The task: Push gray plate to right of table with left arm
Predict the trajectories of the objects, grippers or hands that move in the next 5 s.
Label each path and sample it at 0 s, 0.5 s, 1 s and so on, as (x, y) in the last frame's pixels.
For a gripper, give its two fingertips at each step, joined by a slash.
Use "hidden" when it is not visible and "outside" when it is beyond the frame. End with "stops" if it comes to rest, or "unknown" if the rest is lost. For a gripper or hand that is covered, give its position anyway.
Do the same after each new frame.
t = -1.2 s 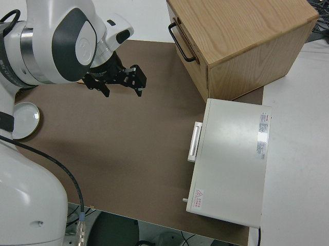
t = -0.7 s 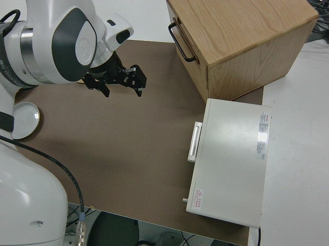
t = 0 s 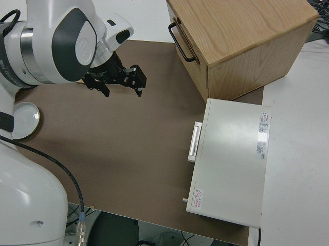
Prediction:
gray plate: (22, 120) (22, 120) (22, 120) (22, 120) (22, 120) (22, 121) (23, 121) (23, 122) (32, 124) (48, 128) (65, 130)
left gripper: outside outside (7, 118)/(3, 125) (7, 119)/(4, 124) (7, 120)/(4, 124) (7, 122)/(5, 124) (8, 122)/(6, 124) (9, 123)/(7, 125) (18, 125)/(16, 127) (34, 129)/(32, 131) (50, 131)/(48, 133)

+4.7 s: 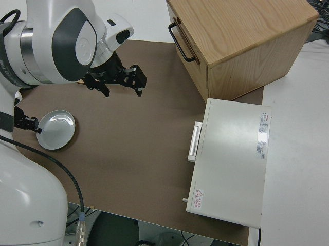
gray plate: (56, 130) (72, 130) (85, 135) (98, 142) (102, 143) (106, 144) (109, 146) stops
left gripper: (42, 130)/(40, 133) (58, 131)/(55, 134) (70, 137)/(68, 139) (82, 143)/(80, 145) (82, 138)/(74, 141) (80, 133)/(67, 136) (79, 128)/(60, 131) outside outside outside outside

